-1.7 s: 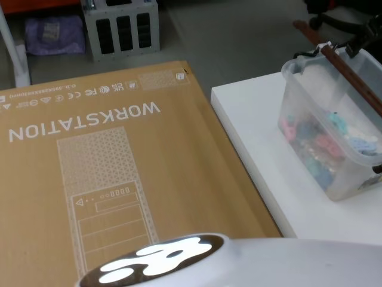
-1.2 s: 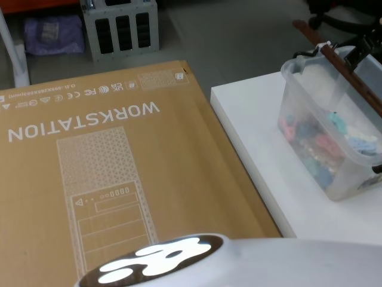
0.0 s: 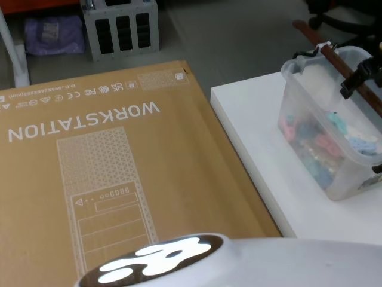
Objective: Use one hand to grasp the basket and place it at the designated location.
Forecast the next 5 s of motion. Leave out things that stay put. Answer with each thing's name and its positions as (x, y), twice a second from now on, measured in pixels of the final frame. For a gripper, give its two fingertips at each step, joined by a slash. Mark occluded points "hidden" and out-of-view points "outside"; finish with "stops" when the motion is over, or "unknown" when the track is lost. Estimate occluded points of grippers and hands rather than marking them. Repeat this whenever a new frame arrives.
clear plastic basket with wooden handle: (336, 121) (336, 121) (336, 121) (336, 121) (337, 121) (337, 120) (336, 118) (333, 114) (331, 116) (334, 113) (321, 100)
black two-finger gripper: (344, 95)/(367, 81) (341, 102)/(365, 88) (337, 110)/(362, 94) (340, 110)/(360, 98) (347, 108)/(357, 101) (352, 106)/(356, 103) (352, 104)/(356, 101) (350, 101)/(354, 98) (349, 103)/(353, 100) (352, 100)/(356, 97) (337, 87)/(340, 85)

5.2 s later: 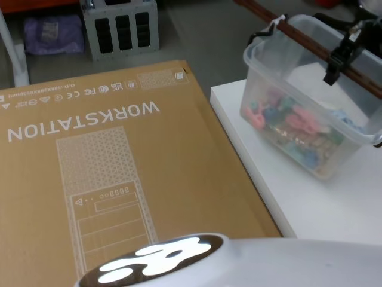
clear plastic basket with wooden handle: (315, 94) (290, 89) (257, 88) (228, 94) (208, 101) (192, 112) (175, 135) (169, 151) (168, 163) (168, 167) (167, 169)
black two-finger gripper: (329, 82)/(332, 79) (298, 76)/(301, 73) (264, 74)/(266, 70) (233, 80)/(235, 75) (212, 86)/(212, 82) (196, 97)/(196, 92) (178, 118)/(176, 113) (172, 137)/(170, 131) (170, 152)/(168, 146) (170, 160)/(167, 152) (170, 167)/(165, 156)

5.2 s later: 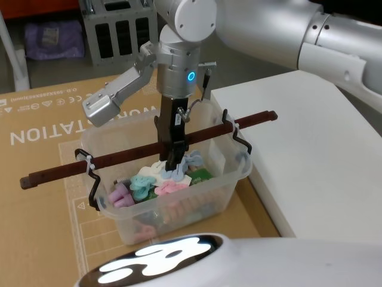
black two-finger gripper: (171, 169)/(165, 157) (173, 173)/(163, 151) (176, 177)/(161, 146) (178, 175)/(160, 139) (178, 165)/(159, 131) (178, 155)/(158, 123) (176, 150)/(156, 116) (175, 146)/(155, 112) (174, 151)/(154, 118) (174, 156)/(154, 123) (173, 161)/(154, 129)

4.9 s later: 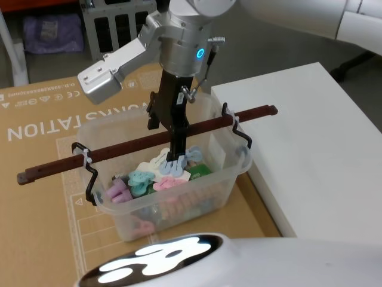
clear plastic basket with wooden handle: (165, 166) (165, 166) (165, 166) (165, 166) (165, 164) (169, 162) (174, 153) (184, 138) (207, 124) (235, 112) (263, 103)
black two-finger gripper: (173, 160)/(153, 128) (174, 164)/(155, 132) (173, 164)/(157, 136) (169, 158)/(161, 141) (168, 154)/(165, 147) (169, 149)/(168, 143) (173, 138)/(172, 132) (183, 124)/(183, 118) (207, 110)/(208, 105) (237, 98)/(238, 93) (265, 89)/(267, 85)

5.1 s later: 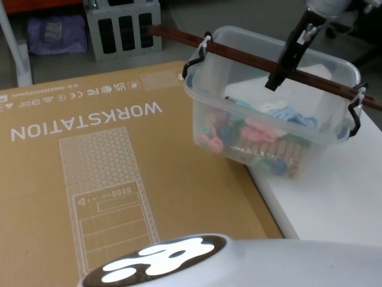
clear plastic basket with wooden handle: (269, 103) (291, 107) (310, 116) (320, 124) (321, 132) (323, 141) (324, 147) (324, 146) (324, 146) (322, 146) (312, 145)
black two-finger gripper: (270, 88)/(273, 84) (292, 92)/(295, 89) (317, 100)/(320, 97) (330, 109)/(334, 106) (330, 118)/(335, 114) (331, 126)/(336, 123) (331, 133)/(336, 130) (326, 136)/(340, 127) (321, 138)/(345, 123) (316, 139)/(346, 121) (305, 137)/(334, 119)

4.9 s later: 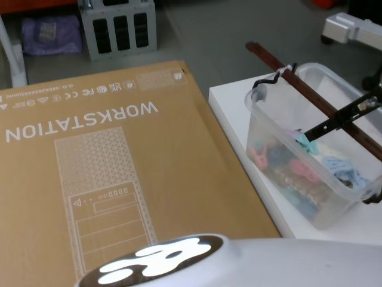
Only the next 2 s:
black two-finger gripper: (307, 138)/(337, 120) (297, 135)/(325, 117) (297, 126)/(325, 103) (304, 112)/(334, 88) (319, 97)/(352, 71)

